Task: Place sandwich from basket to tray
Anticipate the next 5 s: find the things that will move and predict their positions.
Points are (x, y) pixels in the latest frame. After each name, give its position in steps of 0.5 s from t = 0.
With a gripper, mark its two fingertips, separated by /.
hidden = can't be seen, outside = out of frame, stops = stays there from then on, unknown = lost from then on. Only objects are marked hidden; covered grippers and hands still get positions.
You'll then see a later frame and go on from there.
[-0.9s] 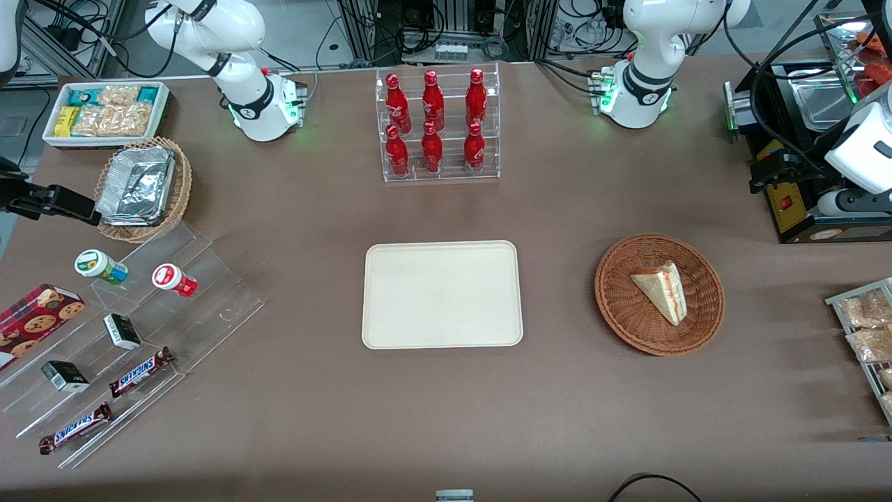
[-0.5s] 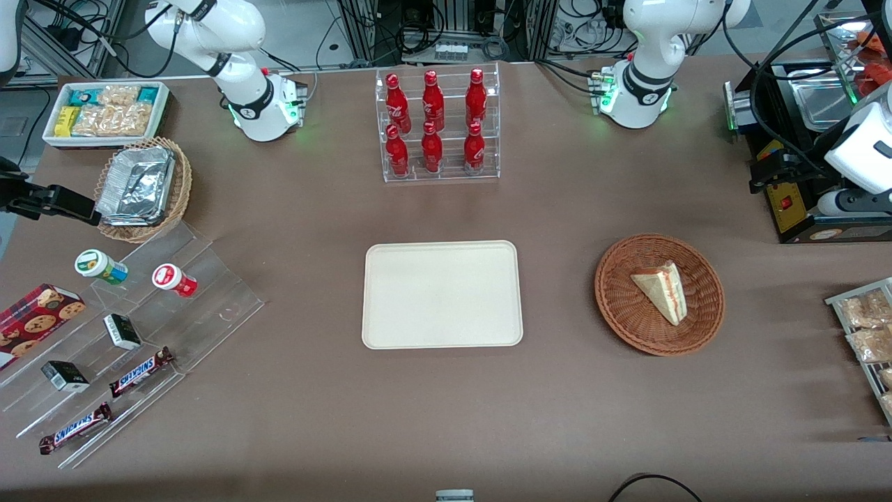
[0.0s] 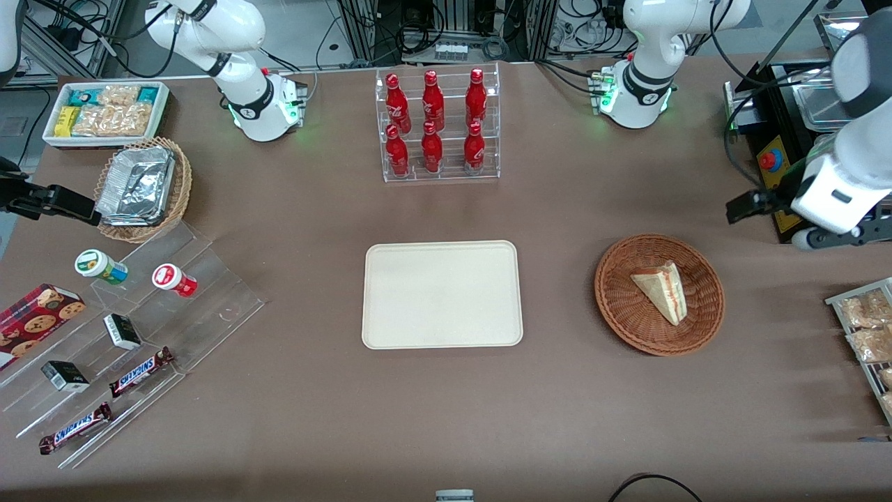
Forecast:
triangular sandwich: (663, 290) (663, 290) (663, 290) (663, 290) (663, 290) (665, 288) (667, 284) (605, 287) (520, 284) (462, 291) (457, 300)
gripper: (732, 218)/(783, 209) (707, 251)/(748, 232) (680, 259)/(717, 241) (665, 278)/(698, 258) (653, 289)/(682, 269) (656, 283)/(670, 272) (669, 273)/(675, 269) (603, 263)/(610, 261) (510, 257)/(518, 256) (457, 271)/(464, 271) (455, 285)/(462, 284)

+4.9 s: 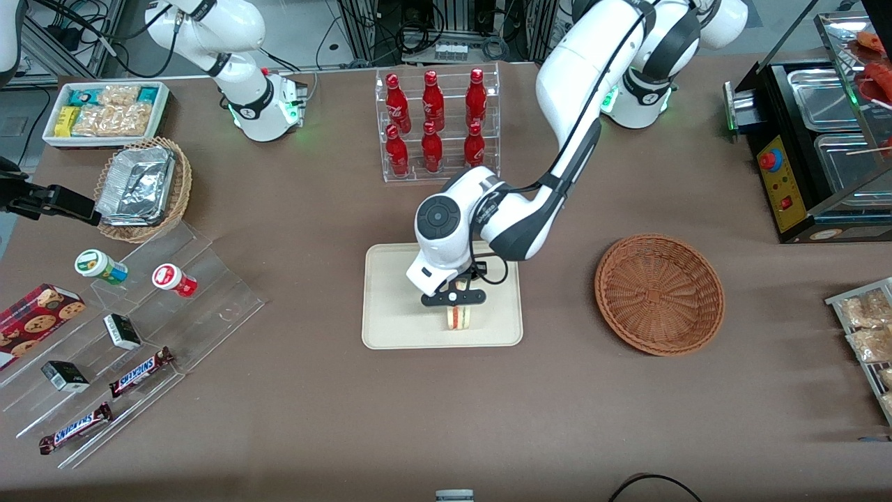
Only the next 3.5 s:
gripper: (456, 283)/(463, 282) (453, 286)/(460, 286) (442, 285)/(470, 284) (439, 286)/(478, 284) (475, 302)/(519, 295) (583, 319)/(633, 314) (660, 269)/(716, 269) (684, 213)/(740, 211)

